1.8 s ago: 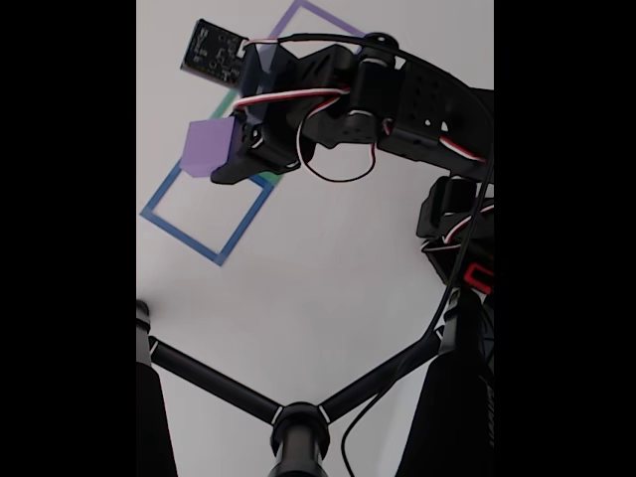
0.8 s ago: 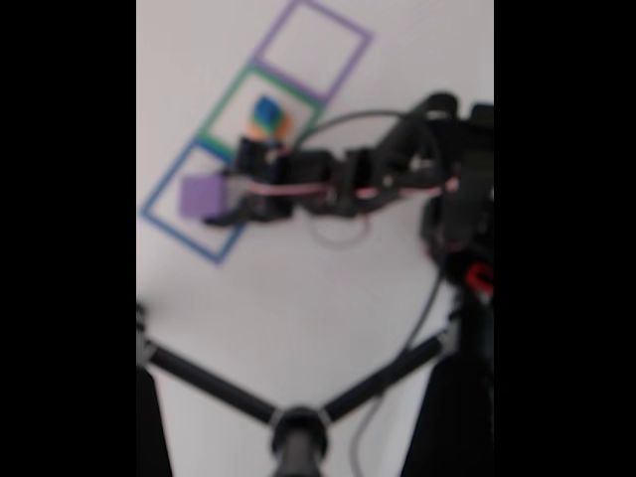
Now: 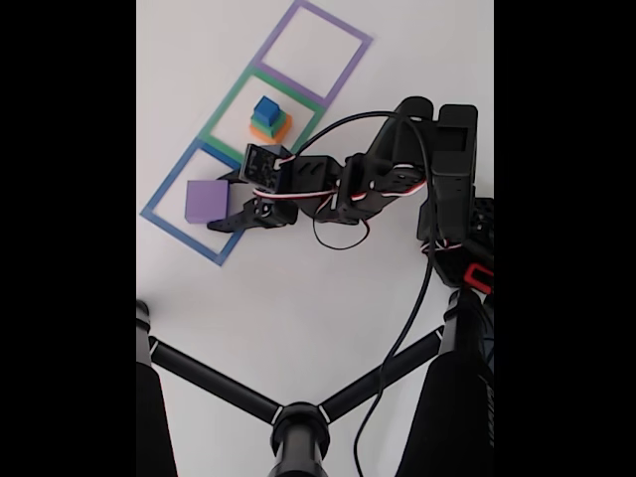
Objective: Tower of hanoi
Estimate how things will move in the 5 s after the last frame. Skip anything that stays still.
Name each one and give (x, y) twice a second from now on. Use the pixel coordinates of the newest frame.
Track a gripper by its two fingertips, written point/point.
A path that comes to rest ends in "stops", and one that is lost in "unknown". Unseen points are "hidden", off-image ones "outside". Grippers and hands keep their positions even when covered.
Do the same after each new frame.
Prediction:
black robot gripper: (217, 179)/(208, 226) (216, 180)/(208, 232) (202, 180)/(194, 235) (231, 160)/(224, 193) (311, 97)/(302, 117) (318, 80)/(299, 110) (305, 77)/(274, 122) (295, 78)/(259, 127) (285, 82)/(251, 131) (276, 88)/(246, 133) (274, 94)/(247, 132)

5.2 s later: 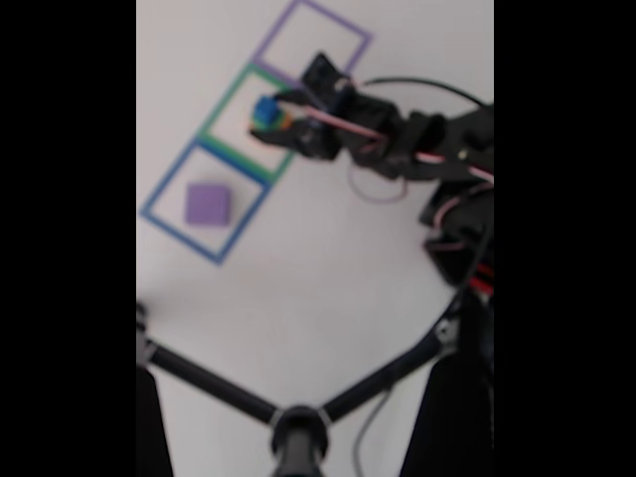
small blue cube: (266, 110) (267, 110) (266, 112) (263, 107) (259, 98) (278, 117) (267, 153) (218, 182) (206, 189) (210, 192) (212, 198)
black robot gripper: (274, 96)/(249, 131) (274, 100)/(253, 126) (274, 101)/(256, 123) (271, 96)/(254, 119) (268, 86)/(251, 112) (286, 101)/(272, 137) (270, 136)/(262, 172) (221, 167)/(215, 197) (207, 176)/(201, 203) (211, 179)/(205, 206) (213, 185)/(207, 211)

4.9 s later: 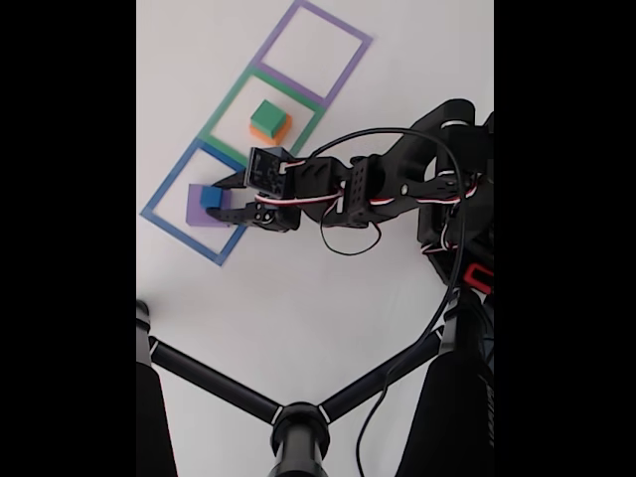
black robot gripper: (213, 185)/(207, 211) (214, 187)/(209, 213) (214, 189)/(207, 222) (206, 184)/(199, 228) (228, 145)/(221, 176) (294, 93)/(286, 111) (336, 72)/(325, 92) (324, 76)/(300, 108) (312, 80)/(274, 124) (302, 89)/(267, 135) (291, 98)/(259, 146)

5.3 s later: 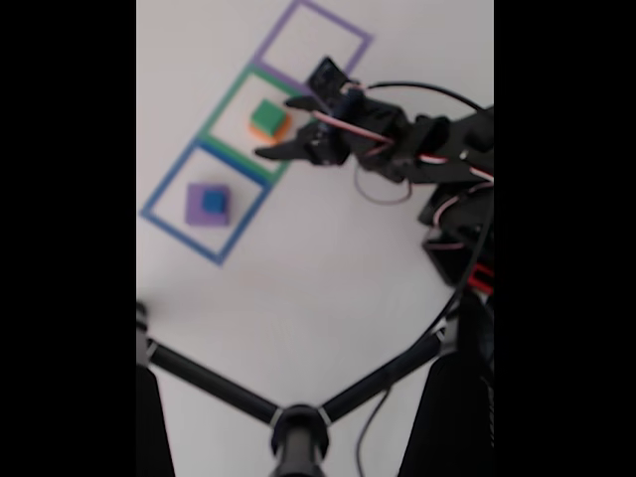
green cube: (268, 118) (268, 118) (269, 118) (267, 116) (268, 104) (302, 74) (345, 48) (348, 41) (351, 33) (334, 40) (321, 50)
black robot gripper: (285, 103)/(254, 152) (279, 103)/(252, 147) (278, 103)/(254, 138) (277, 104)/(257, 129) (278, 91)/(258, 118) (314, 61)/(291, 88) (358, 38)/(333, 63) (362, 33)/(334, 53) (366, 27)/(336, 42) (349, 34)/(319, 49) (334, 44)/(307, 60)

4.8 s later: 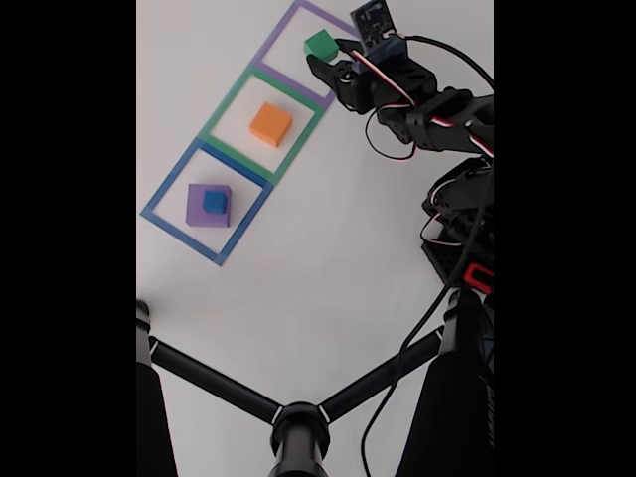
green cube: (321, 47) (320, 56) (319, 63) stops
black robot gripper: (335, 41)/(307, 57) (333, 50)/(306, 66) (331, 57)/(305, 73) (333, 56)/(307, 72) (333, 56)/(303, 76) (330, 42)/(295, 64) (330, 45)/(300, 67) (334, 63)/(314, 84) (316, 89)/(301, 119) (284, 123)/(270, 168) (256, 152)/(244, 211)

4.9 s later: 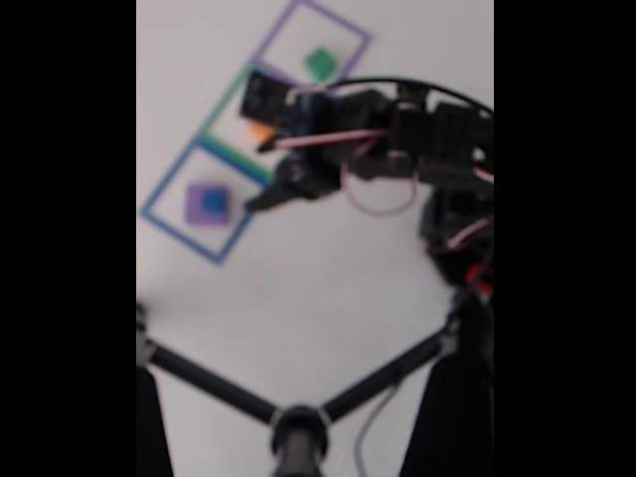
black robot gripper: (258, 149)/(245, 207) (246, 165)/(237, 231) (232, 174)/(225, 240) (214, 178)/(208, 244) (206, 179)/(201, 244) (208, 181)/(203, 243) (211, 184)/(206, 243) (213, 188)/(207, 235) (213, 190)/(207, 223) (210, 189)/(206, 214) (206, 185)/(200, 210)

